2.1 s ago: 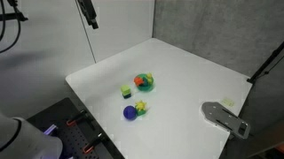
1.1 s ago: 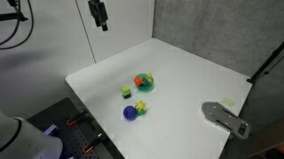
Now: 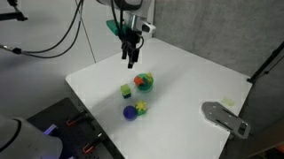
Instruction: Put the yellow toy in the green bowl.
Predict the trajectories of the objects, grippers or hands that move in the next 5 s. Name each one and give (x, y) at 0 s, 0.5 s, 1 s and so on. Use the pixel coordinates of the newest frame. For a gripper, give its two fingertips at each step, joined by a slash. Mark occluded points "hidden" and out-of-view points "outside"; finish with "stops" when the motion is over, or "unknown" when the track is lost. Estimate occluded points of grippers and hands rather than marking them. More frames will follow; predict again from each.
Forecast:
yellow spiky toy: (141, 106) (141, 106) (141, 106) (141, 106) (141, 106) (141, 106) (141, 106) (142, 106) (145, 107) (150, 107) (157, 107)
gripper: (129, 68)/(124, 60) (134, 85)/(130, 75) (133, 85)/(130, 74) (139, 91)/(135, 81) (140, 104)/(135, 93) (142, 111)/(137, 100) (143, 112)/(139, 102) (143, 111)/(140, 104) (144, 109)/(142, 106) (145, 107)/(145, 106) (150, 105)/(148, 101)

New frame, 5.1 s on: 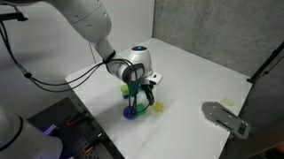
yellow spiky toy: (158, 107) (158, 107) (158, 108) (158, 108) (159, 108) (161, 105) (164, 96) (156, 83) (152, 79) stops
gripper: (151, 105)/(148, 99) (158, 102)/(154, 93) (160, 108)/(155, 99) (158, 110)/(154, 101) (160, 111)/(155, 103) (163, 109)/(160, 105) (164, 97)/(162, 94) (156, 83)/(154, 80) (150, 79)/(148, 77) (149, 79)/(145, 74) (146, 75)/(142, 70)

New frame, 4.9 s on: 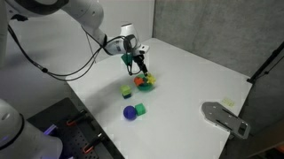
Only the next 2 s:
gripper: (146, 76)/(142, 71) (146, 74)/(141, 67) (142, 75)/(136, 67) (131, 71)/(125, 63) (127, 64)/(119, 56)

